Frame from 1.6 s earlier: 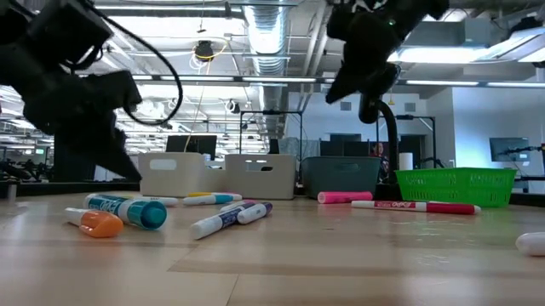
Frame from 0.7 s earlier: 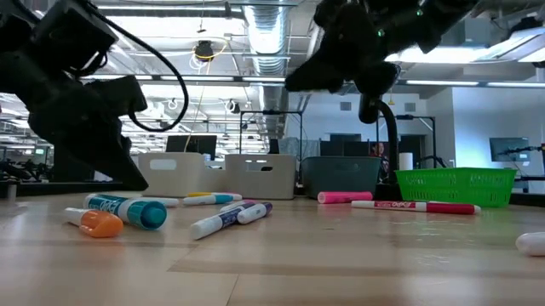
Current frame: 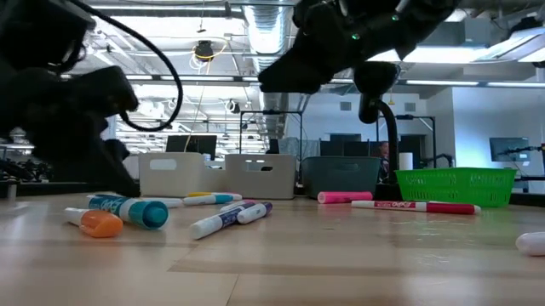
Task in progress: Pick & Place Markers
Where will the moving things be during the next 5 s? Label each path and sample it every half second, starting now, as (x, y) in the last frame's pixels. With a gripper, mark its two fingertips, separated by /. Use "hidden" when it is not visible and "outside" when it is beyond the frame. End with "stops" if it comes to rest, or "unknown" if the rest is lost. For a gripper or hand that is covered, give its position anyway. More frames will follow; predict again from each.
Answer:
teal Expo marker: (129, 210) (128, 209) (124, 209) (140, 177) (192, 95) (197, 121) (190, 154) (188, 155) hidden hidden hidden
white marker with yellow cap: (151, 203) (153, 205) (155, 207) hidden (139, 207) stops
robot's left gripper: (136, 197)/(126, 193) (122, 173)/(96, 167) (107, 208)/(77, 211) (102, 209)/(87, 210) (177, 88)/(174, 84) (188, 126)/(193, 125) (179, 159)/(184, 158) (177, 160)/(183, 159) (188, 145)/(198, 142) (206, 91)/(202, 81) (147, 173)/(131, 168)
robot's right gripper: (259, 79)/(260, 89) (259, 80)/(260, 89) (259, 80)/(260, 89) (259, 80)/(260, 90) (259, 81)/(260, 90) (259, 80)/(260, 90) (259, 81)/(260, 90) (259, 81)/(260, 90) (260, 82)/(261, 91) (273, 88)/(269, 98) (271, 80)/(266, 91)

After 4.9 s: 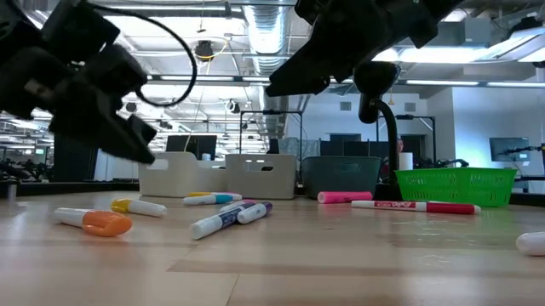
white marker with yellow cap: (139, 207) (145, 206) (151, 205) (174, 160) (187, 144) (190, 143) (214, 152) (346, 123) (448, 155) hidden hidden
robot's left gripper: (151, 163)/(136, 157) (135, 210)/(116, 208) (135, 212)/(131, 212) (172, 152)/(169, 151) (181, 145)/(178, 144) (183, 145)/(181, 144) (186, 145)/(183, 144) (187, 145)/(183, 143) (187, 145)/(183, 144) (187, 146)/(184, 143) (135, 139)/(116, 128)
robot's right gripper: (274, 82)/(268, 93) (265, 79)/(263, 90) (245, 79)/(245, 90) (201, 139)/(206, 142) (196, 140)/(202, 143) (200, 142)/(201, 143) (213, 152)/(214, 153) (348, 108)/(350, 108) (467, 149)/(471, 147) (471, 175)/(477, 173) (458, 165)/(472, 159)

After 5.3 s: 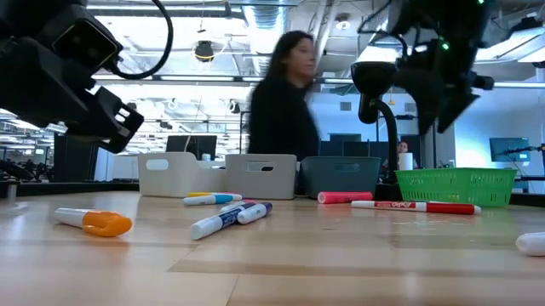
white marker with orange cap: (93, 221) (93, 221) (119, 217) (185, 155) (211, 130) (215, 128) (227, 127) (276, 104) (308, 98) (346, 94) (408, 98)
robot's left gripper: (114, 134)/(86, 119) (114, 192)/(62, 183) (111, 224)/(89, 225) (177, 164)/(171, 163) (206, 132)/(203, 131) (210, 130)/(207, 129) (215, 132)/(211, 130) (218, 120)/(218, 118) (218, 71)/(218, 63) (203, 9)/outside outside
robot's right gripper: (423, 135)/(439, 133) (348, 86)/(360, 96) (331, 59)/(340, 74) (268, 76)/(273, 90) (223, 114)/(231, 130) (225, 122)/(228, 128) (233, 137)/(235, 141) (278, 88)/(280, 91) (292, 84)/(293, 86) (351, 84)/(352, 84) (412, 82)/(414, 81)

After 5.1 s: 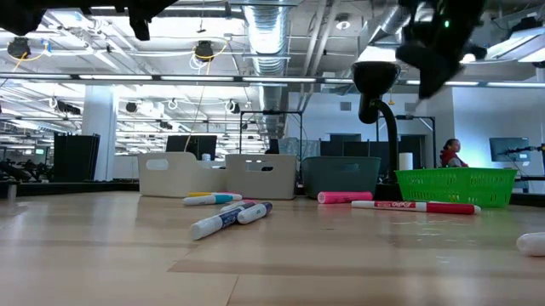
white marker with orange cap: (420, 99) (447, 152) (449, 159) hidden hidden hidden hidden hidden hidden hidden hidden
red Expo marker: (414, 207) (414, 207) (414, 207) (414, 207) (414, 207) (414, 207) (414, 207) (414, 207) (414, 207) (391, 205) (386, 204)
robot's left gripper: outside outside outside outside outside outside outside (205, 22)/(207, 13) (229, 94)/(231, 89) (227, 86)/(230, 81) (227, 86)/(230, 81)
robot's right gripper: (421, 97)/(424, 97) (453, 146)/(456, 145) (453, 154)/(462, 152) (451, 154)/(465, 151) (452, 154)/(463, 152) (435, 143)/(447, 143) (413, 97)/(414, 105) (417, 168)/(418, 167) (384, 196)/(385, 193) (369, 216)/(371, 213) (359, 189)/(360, 188)

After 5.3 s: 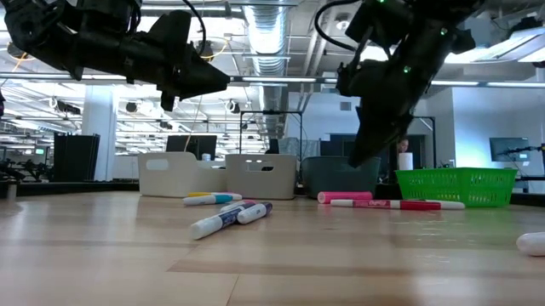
red Expo marker: (386, 204) (386, 204) (385, 204) (359, 158) (343, 153) hidden hidden hidden hidden hidden hidden
robot's left gripper: (227, 86)/(230, 81) (227, 87)/(229, 82) (227, 88)/(229, 82) (227, 88)/(229, 82) (227, 88)/(229, 83) (227, 88)/(229, 83) (227, 89)/(229, 83) (229, 84)/(230, 79) (220, 144)/(221, 138) (215, 179)/(220, 177) (214, 188)/(219, 186)
robot's right gripper: (352, 166)/(353, 166) (364, 209)/(366, 207) (364, 211)/(364, 211) (333, 161)/(333, 161) (323, 123)/(324, 124) (326, 178)/(328, 178) (325, 179)/(330, 180) (316, 141)/(321, 143) (320, 71)/(323, 75) (321, 65)/(323, 70) (321, 65)/(323, 69)

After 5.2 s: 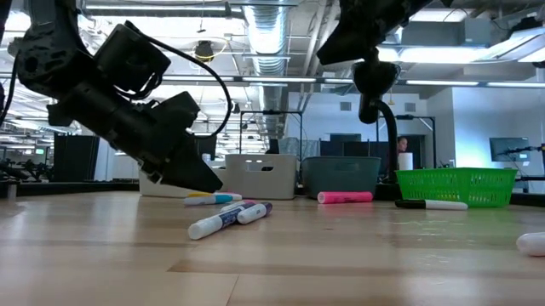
white marker with light blue cap: (209, 200) (201, 200) (200, 199) (213, 190) (227, 176) (229, 173) (250, 176) (300, 145) (397, 106) hidden hidden
robot's left gripper: (215, 190)/(220, 188) (194, 204)/(198, 204) (186, 213)/(186, 213) (209, 195)/(210, 195) (226, 178)/(227, 178) (229, 175)/(229, 174) stops
robot's right gripper: (318, 58)/(320, 63) (308, 88)/(310, 92) (274, 113)/(273, 120) (244, 166)/(246, 168) (238, 174)/(241, 175) (239, 174)/(240, 174) (244, 176)/(245, 177) (305, 150)/(306, 151) (406, 86)/(409, 87) (451, 142)/(455, 142) (461, 169)/(466, 167)

